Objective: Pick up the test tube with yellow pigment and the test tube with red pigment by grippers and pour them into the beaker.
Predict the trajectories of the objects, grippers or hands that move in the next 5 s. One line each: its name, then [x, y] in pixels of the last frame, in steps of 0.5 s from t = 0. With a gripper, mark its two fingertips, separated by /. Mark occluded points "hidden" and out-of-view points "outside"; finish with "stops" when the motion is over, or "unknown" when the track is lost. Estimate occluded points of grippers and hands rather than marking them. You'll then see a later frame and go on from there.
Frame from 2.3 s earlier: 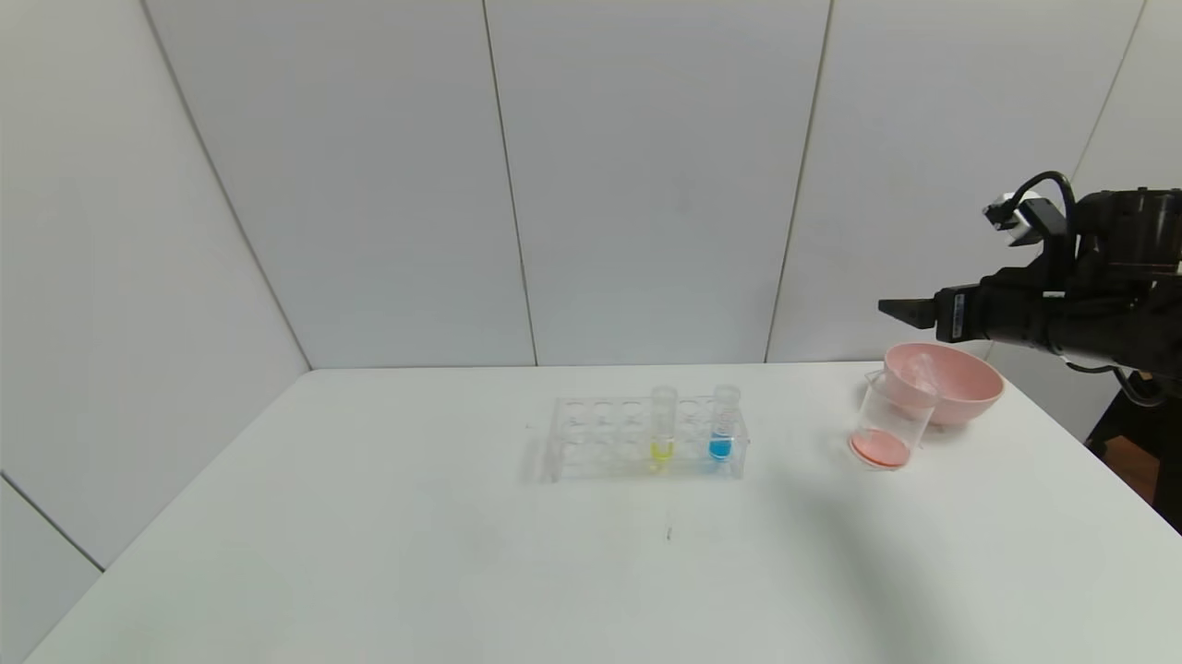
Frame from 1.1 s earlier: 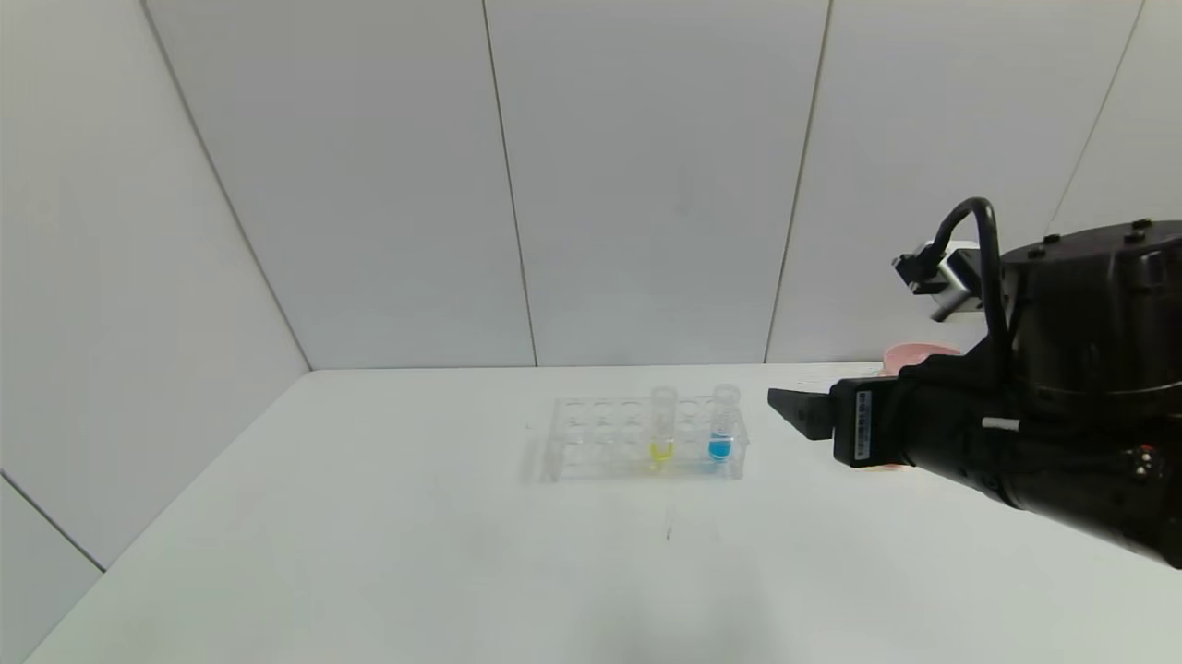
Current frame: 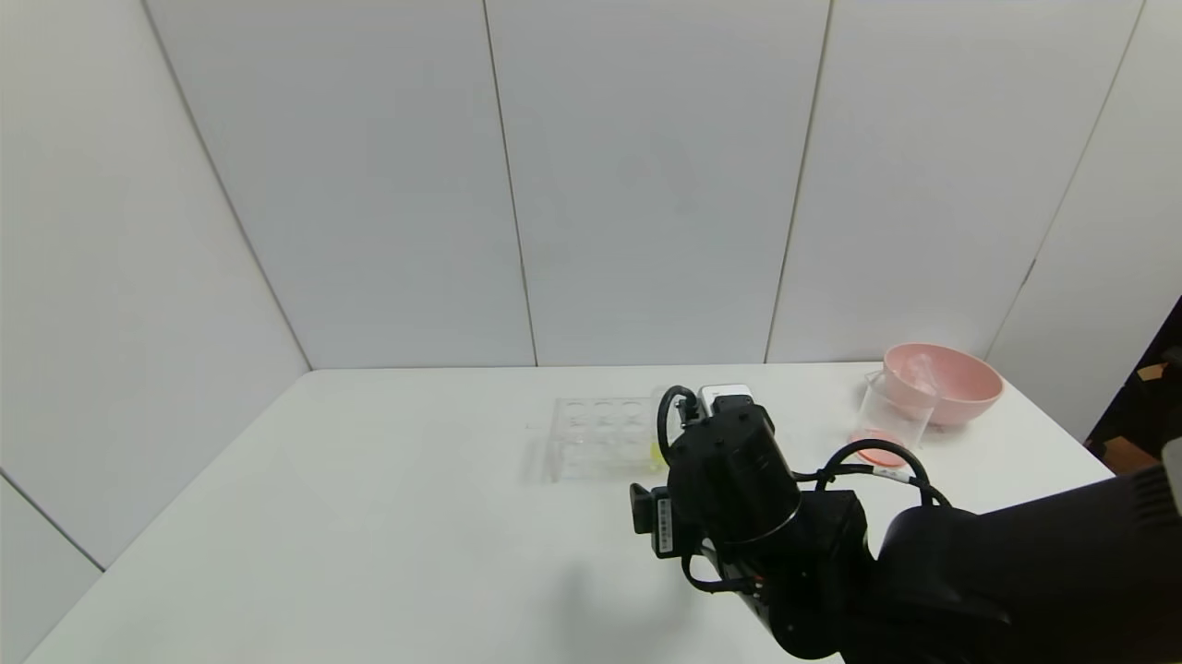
robot's right gripper: [643, 487]/[735, 479] [626, 458]/[712, 454] [615, 434]/[697, 429] [622, 419]/[699, 415] [630, 414]/[704, 411] [633, 413]/[707, 410] [634, 415]/[707, 411] [653, 411]/[690, 409] [661, 410]/[682, 408] [662, 404]/[683, 403] [663, 377]/[685, 376]

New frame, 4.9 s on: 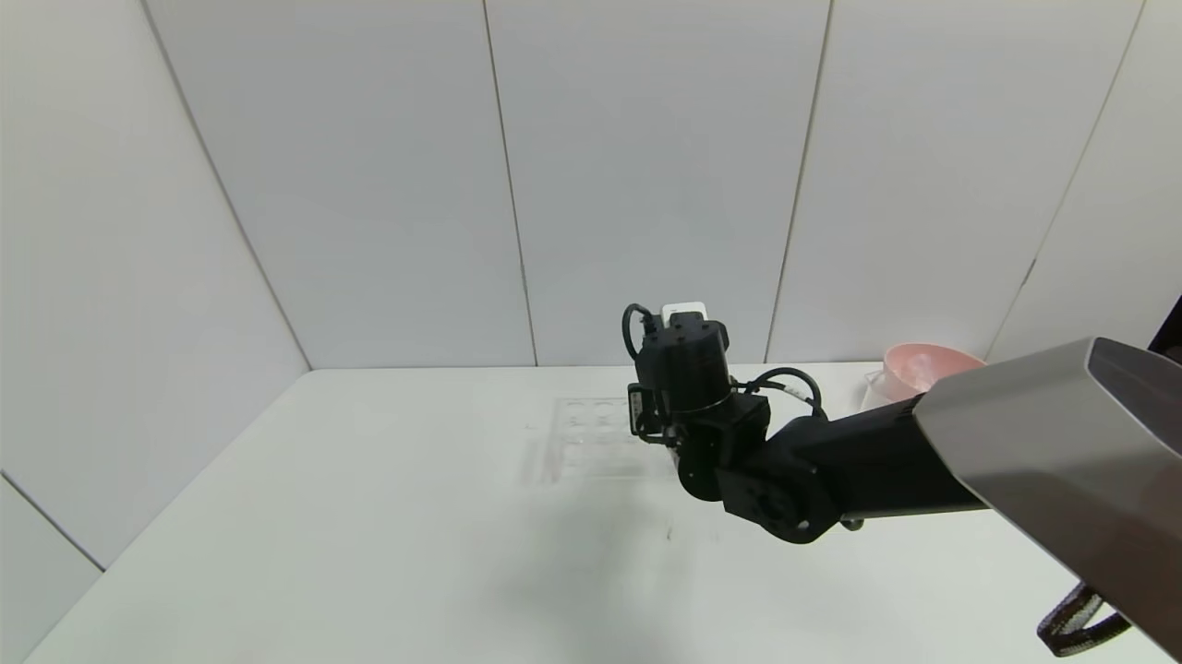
test tube with yellow pigment: hidden hidden hidden [710, 413] [796, 406] [889, 372] [981, 338] [1025, 346] [1020, 351] [996, 357] [983, 356]
robot's right gripper: [663, 381]/[685, 379] [663, 368]/[686, 365] [660, 384]/[683, 379] [679, 411]/[700, 401] [770, 399]/[787, 390] [882, 321]/[895, 314] [955, 327]/[963, 318] [995, 344]/[1000, 332] [992, 356]/[998, 340] [970, 367]/[973, 349] [960, 365]/[964, 347]

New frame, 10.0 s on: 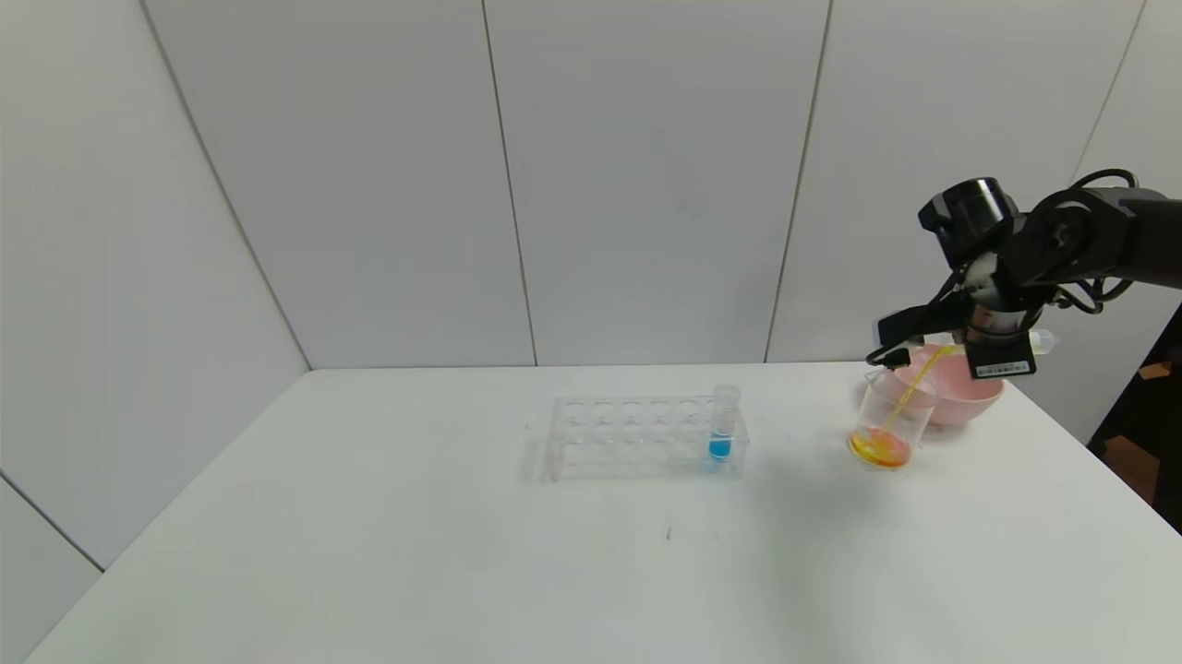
test tube with yellow pigment: [992, 341] [995, 339] [997, 334] [1001, 329] [1007, 328] [1017, 308] [1027, 273] [1038, 238] [1016, 274] [983, 317] [974, 335]
robot's right gripper: [982, 359]/[977, 337] [985, 356]/[978, 334] [989, 349]/[981, 327] [989, 346]/[981, 325] [968, 347]/[965, 324] [972, 335]/[978, 316] [995, 251]/[1012, 246] [1016, 199]/[1038, 197] [985, 268]/[1006, 268] [973, 302]/[993, 303] [965, 325]/[984, 325]

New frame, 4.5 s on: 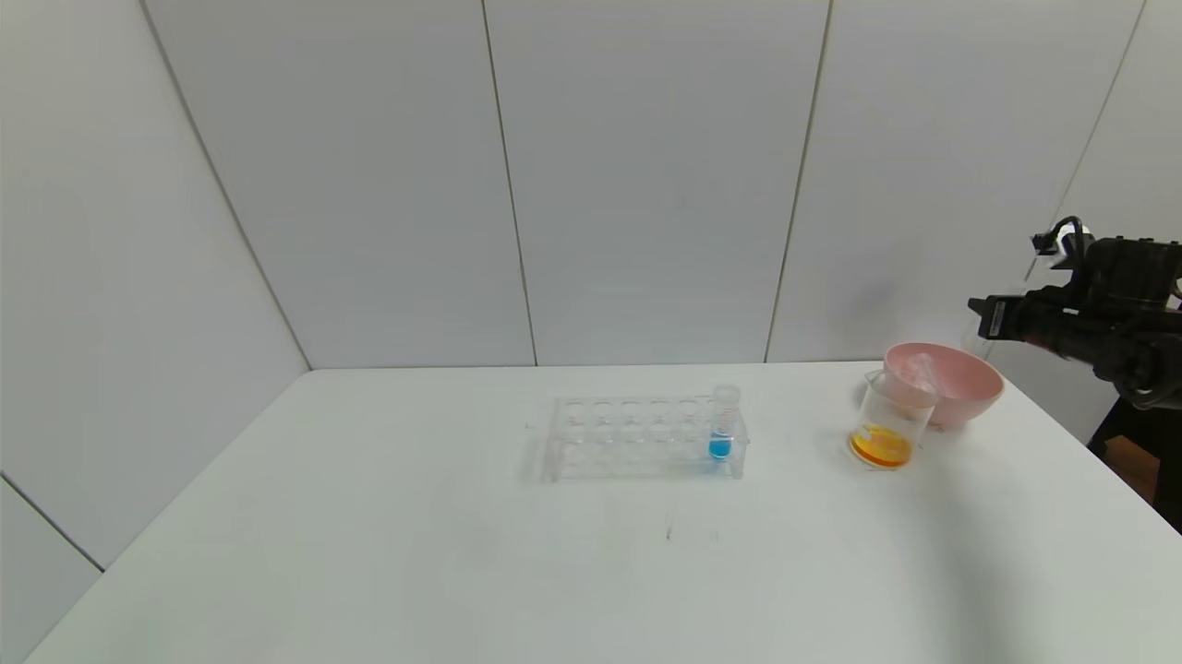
test tube with yellow pigment: [981, 319] [974, 336] [969, 353] [963, 370] [940, 386] stops
robot's right gripper: [973, 303]/[992, 304] [965, 325]/[984, 326] [964, 328]/[983, 329] [959, 328]/[995, 329] [952, 326]/[1008, 328] [951, 330]/[1016, 332] [975, 314]/[1051, 314] [1010, 305]/[1101, 303] [1132, 325]/outside outside outside

